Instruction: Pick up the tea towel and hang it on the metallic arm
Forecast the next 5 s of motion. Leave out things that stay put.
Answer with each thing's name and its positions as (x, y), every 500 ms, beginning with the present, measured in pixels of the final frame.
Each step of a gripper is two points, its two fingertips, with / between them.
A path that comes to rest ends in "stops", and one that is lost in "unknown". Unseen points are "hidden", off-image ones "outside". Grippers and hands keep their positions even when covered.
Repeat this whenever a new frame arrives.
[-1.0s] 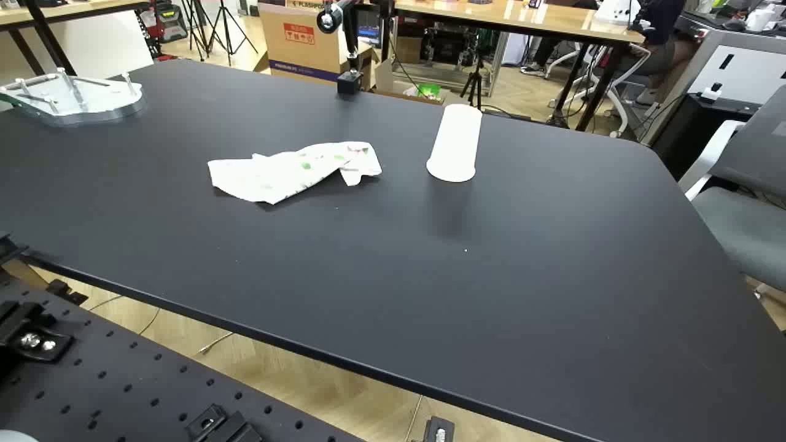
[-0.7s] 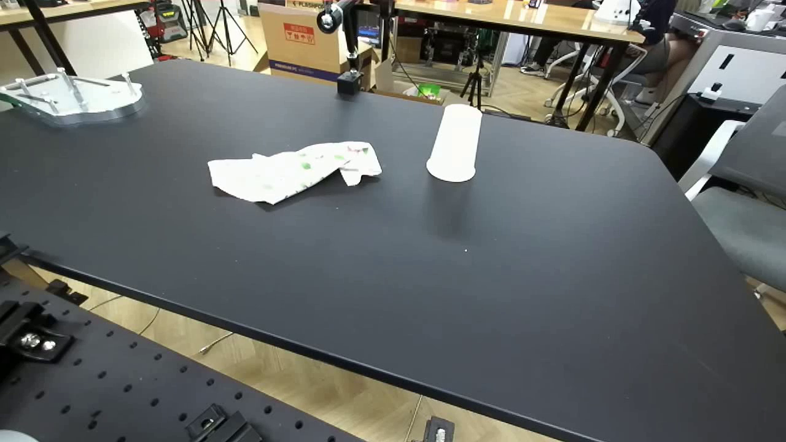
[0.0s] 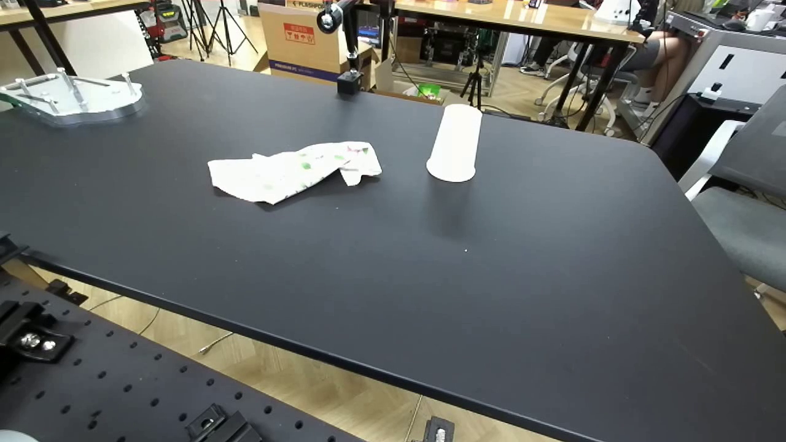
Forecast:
white floral tea towel: (295, 171) (295, 171) (295, 171) (295, 171) (295, 171) (295, 171) (295, 171) (295, 171) (298, 172) (296, 156) (301, 120)
black two-finger gripper: outside outside outside (251, 57)/(305, 76) (260, 71)/(314, 89) (272, 97)/(324, 115) (284, 124)/(333, 140) (296, 147)/(338, 161) (310, 157)/(328, 164) (305, 135)/(312, 139) outside

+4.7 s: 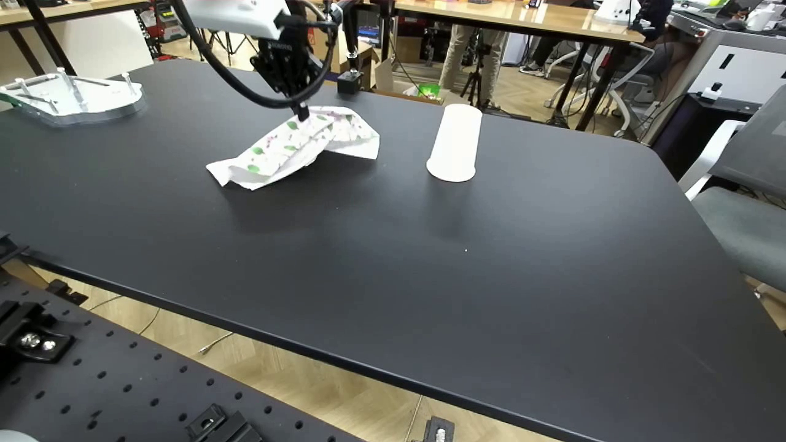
white floral tea towel: (295, 144) (307, 99) (320, 54) (331, 12) (327, 12) (325, 19) (323, 27) (322, 33) (322, 37) (325, 39) (327, 51)

